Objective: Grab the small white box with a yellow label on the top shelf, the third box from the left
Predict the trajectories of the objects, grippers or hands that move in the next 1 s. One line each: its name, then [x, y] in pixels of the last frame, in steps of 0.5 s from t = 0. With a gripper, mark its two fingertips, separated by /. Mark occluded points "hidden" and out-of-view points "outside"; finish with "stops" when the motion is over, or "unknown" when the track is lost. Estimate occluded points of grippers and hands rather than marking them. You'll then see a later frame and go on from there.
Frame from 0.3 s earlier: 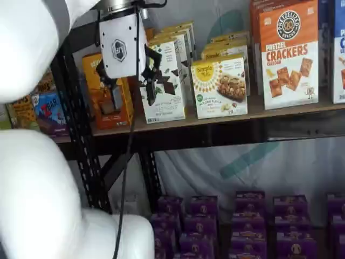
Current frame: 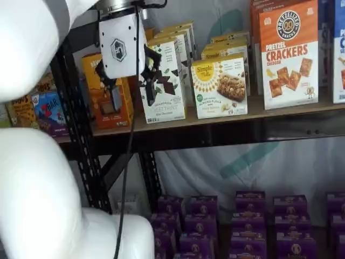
gripper: [119, 107]/[150, 104] [134, 102]/[164, 97] [154, 87]/[185, 81]

